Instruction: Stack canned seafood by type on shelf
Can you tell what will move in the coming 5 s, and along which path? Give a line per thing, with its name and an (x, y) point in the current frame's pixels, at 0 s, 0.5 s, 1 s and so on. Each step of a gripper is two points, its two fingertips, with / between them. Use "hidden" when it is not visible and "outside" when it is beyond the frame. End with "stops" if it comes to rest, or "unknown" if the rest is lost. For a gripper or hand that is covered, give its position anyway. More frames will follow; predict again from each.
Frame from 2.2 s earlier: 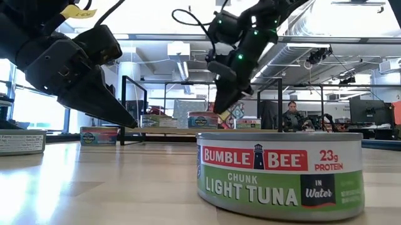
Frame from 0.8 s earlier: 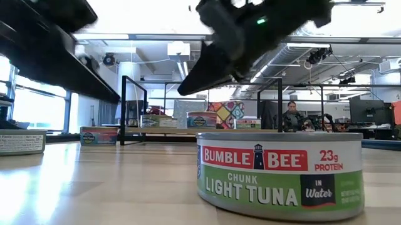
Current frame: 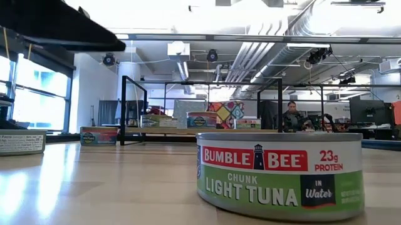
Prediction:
robot's left gripper: (125, 47)/(116, 41) (134, 57)/(129, 53) (133, 57)/(129, 53) (133, 57)/(129, 53) (133, 57)/(129, 53) (133, 57)/(128, 53) (133, 57)/(128, 53) (133, 58)/(127, 53) (155, 80)/(152, 72) (172, 87)/(171, 82) (188, 122)/(190, 122)
robot's right gripper: outside outside outside outside outside outside outside (372, 146)/(372, 146) (281, 136)/(281, 136) (234, 123)/(234, 123) (278, 129)/(280, 130)

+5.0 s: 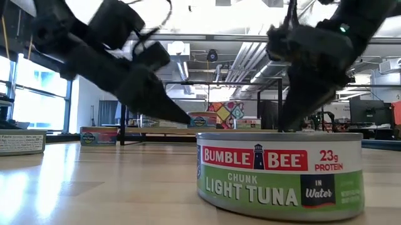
robot's left gripper: (188, 122)/(190, 122) (222, 140)/(220, 143) (226, 125)/(225, 131) (228, 124)/(225, 131) (235, 112)/(224, 132) (243, 114)/(235, 138) stops
robot's right gripper: (278, 129)/(280, 130) (279, 154)/(286, 153) (296, 151)/(297, 149) (264, 128)/(265, 129) (269, 146)/(269, 146) (263, 140)/(263, 140) (265, 145)/(265, 145) (262, 134)/(262, 134) (251, 123)/(251, 123) (266, 136)/(266, 136) (276, 144)/(276, 144)

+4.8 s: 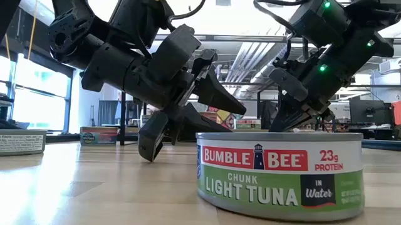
Bumble Bee tuna can: hidden hidden hidden hidden (252, 126) (250, 121) (246, 111) (245, 101) (251, 104) (251, 116) (252, 119)
robot's left gripper: (244, 113)/(235, 138) (243, 113)/(235, 138) (243, 114)/(235, 138) (243, 114)/(235, 138) (244, 113)/(235, 137) (242, 108)/(237, 131) (241, 112)/(238, 125) (240, 81)/(239, 92) (248, 90)/(248, 98) (252, 105)/(251, 115) (248, 108)/(247, 119)
robot's right gripper: (275, 141)/(275, 141) (262, 135)/(262, 135) (261, 135)/(261, 135) (261, 143)/(261, 143) (263, 145)/(263, 145) (262, 144)/(262, 144) (261, 142)/(261, 142) (306, 129)/(306, 129) (307, 107)/(307, 107) stops

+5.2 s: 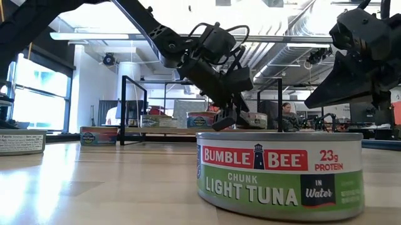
green can with fish logo: (9, 142) (9, 142) (9, 142) (9, 142) (9, 142) (9, 142) (10, 143) (25, 144) (59, 146) (64, 146) (91, 147)
robot's left gripper: (248, 109)/(247, 122) (247, 108)/(249, 122) (245, 105)/(248, 119) (231, 79)/(232, 92) (164, 45)/(156, 38) (57, 73)/(38, 66) (10, 115)/outside (52, 134)/(44, 136) (110, 77)/(103, 75) (50, 127)/(41, 129) (78, 130)/(73, 132)
robot's right gripper: (306, 105)/(306, 105) (307, 106)/(307, 106) (306, 105)/(306, 105) (298, 117)/(298, 117) (264, 113)/(264, 113) (223, 81)/(223, 81) (217, 83)/(218, 83) (218, 83)/(218, 83) (208, 85)/(208, 85) (119, 106)/(119, 106) (123, 129)/(123, 129)

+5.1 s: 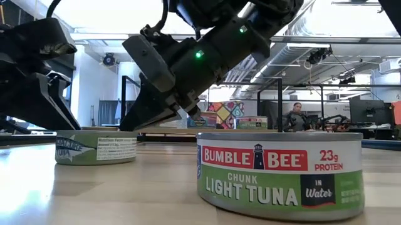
green can with fish logo: (96, 148) (108, 146) (112, 144) (115, 144) (117, 144) (117, 145) (118, 144) (119, 142) (125, 143) (123, 146) (117, 146)
robot's left gripper: (78, 131)/(73, 133) (83, 101)/(73, 103) (88, 107)/(69, 116) (110, 125)/(83, 155) (113, 121)/(88, 151) (109, 128)/(82, 157) (111, 121)/(76, 157) (115, 123)/(83, 159) (116, 121)/(86, 156) (119, 117)/(91, 152) (118, 117)/(91, 152)
robot's right gripper: (123, 129)/(123, 129) (138, 139)/(138, 139) (143, 144)/(143, 144) (146, 147)/(146, 147) (148, 149)/(148, 149) (148, 150)/(148, 150) (148, 150)/(148, 150) (150, 151)/(150, 151) (157, 154)/(157, 154) (156, 157)/(156, 157) (142, 137)/(142, 137)

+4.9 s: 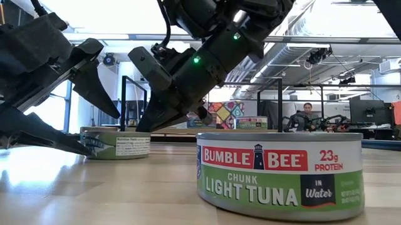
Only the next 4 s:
green can with fish logo: (117, 146) (118, 145) (118, 145) (114, 145) (122, 145) (116, 145) (113, 145) (120, 143) (125, 139)
robot's left gripper: (119, 117)/(91, 152) (118, 117)/(91, 152) (119, 115)/(93, 150) (118, 114)/(92, 149) (118, 114)/(92, 149) (116, 115)/(91, 150) (107, 110)/(83, 144) (107, 108)/(85, 141) (102, 111)/(81, 142)
robot's right gripper: (144, 140)/(144, 140) (159, 147)/(159, 147) (148, 141)/(148, 141) (135, 128)/(135, 128) (151, 140)/(151, 140) (148, 156)/(148, 156) (131, 133)/(131, 133) (155, 157)/(155, 157) (154, 162)/(154, 162)

